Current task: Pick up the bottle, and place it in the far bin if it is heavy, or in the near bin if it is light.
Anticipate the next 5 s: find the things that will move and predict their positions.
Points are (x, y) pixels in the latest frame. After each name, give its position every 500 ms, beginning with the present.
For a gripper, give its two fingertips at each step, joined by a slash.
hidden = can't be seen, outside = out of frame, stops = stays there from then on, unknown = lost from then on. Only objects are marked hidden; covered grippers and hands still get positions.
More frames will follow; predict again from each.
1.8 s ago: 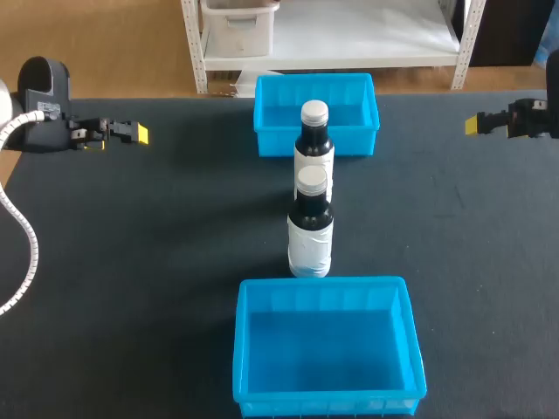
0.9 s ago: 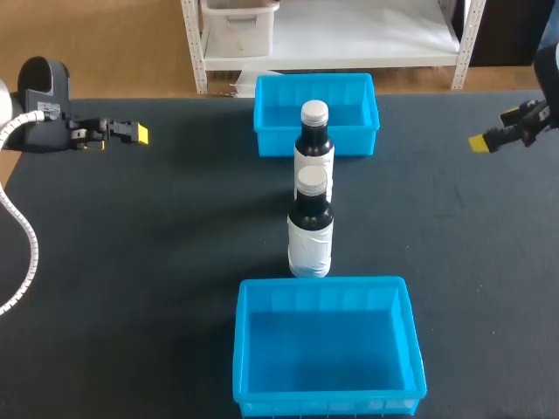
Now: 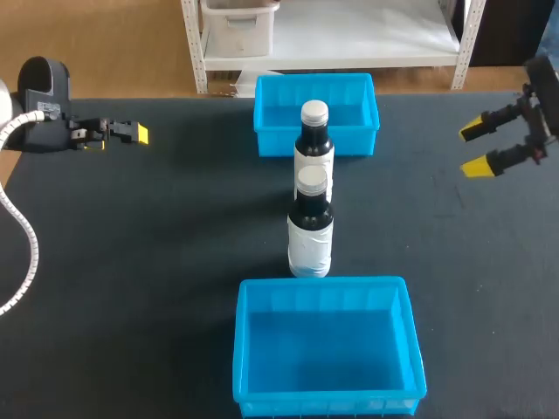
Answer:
dark bottle with white label and cap: (311, 225) (311, 225) (311, 225) (311, 225) (311, 225) (311, 225) (311, 225) (315, 223) (324, 216) (334, 210) (363, 198)
robot's right gripper: (464, 170)/(462, 138) (430, 183)/(427, 145) (407, 199)/(399, 158) (388, 208)/(376, 166) (370, 212)/(360, 170) (341, 218)/(336, 177) (315, 221)/(312, 181) (305, 221)/(303, 181) (303, 209)/(302, 190) (316, 196)/(315, 178) (370, 173)/(372, 155)

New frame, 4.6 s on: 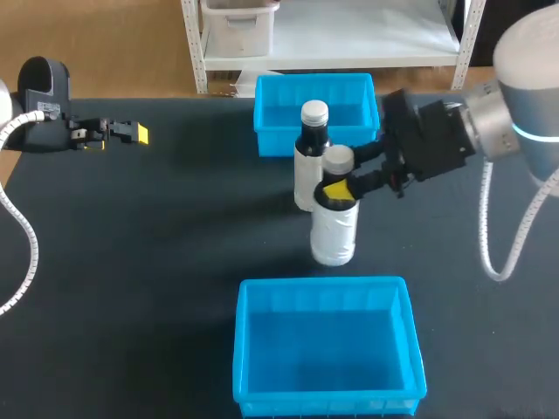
dark bottle with white label and cap: (335, 209) (370, 195) (404, 181) (374, 216) (330, 264) (303, 288) (297, 300) (295, 306) stops
robot's right gripper: (325, 192)/(326, 173) (379, 169)/(381, 151) (406, 158)/(406, 138) (376, 193)/(371, 170) (325, 250)/(314, 225) (296, 275)/(282, 250) (295, 289)/(278, 266) (293, 293)/(276, 271) (299, 301)/(272, 265) (338, 267)/(315, 225) (399, 182)/(394, 144)

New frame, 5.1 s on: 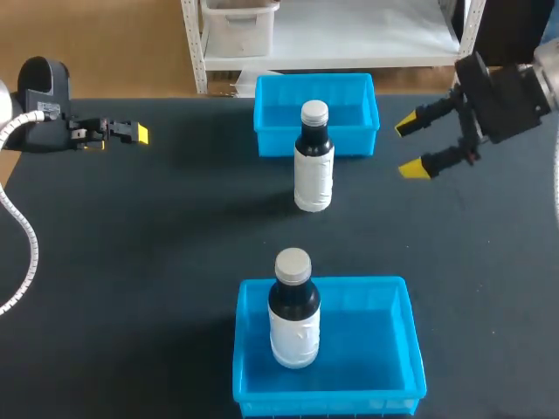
dark bottle with white label and cap: (314, 159) (314, 159) (314, 159) (314, 159) (314, 159) (315, 160) (338, 146) (381, 111) (387, 74) (356, 58) (326, 62)
robot's right gripper: (402, 172)/(399, 134) (363, 149)/(362, 115) (328, 150)/(326, 118) (312, 151)/(310, 119) (307, 147)/(305, 123) (307, 142)/(306, 127) (328, 127)/(327, 113) (376, 91)/(376, 76) (388, 47)/(388, 32) (348, 35)/(348, 20) (316, 41)/(315, 27)

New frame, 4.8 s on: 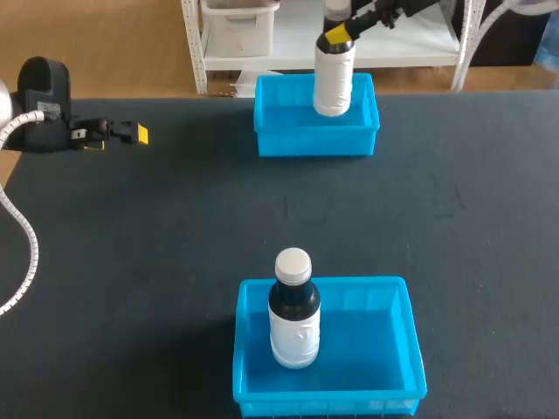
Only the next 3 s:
dark bottle with white label and cap: (335, 57) (313, 70) (296, 81) (291, 88) (289, 93) stops
robot's right gripper: (327, 38)/(326, 24) (306, 50)/(306, 36) (288, 61)/(289, 47) (281, 67)/(284, 53) (278, 73)/(282, 59) (279, 77)/(286, 55) (306, 74)/(316, 46)

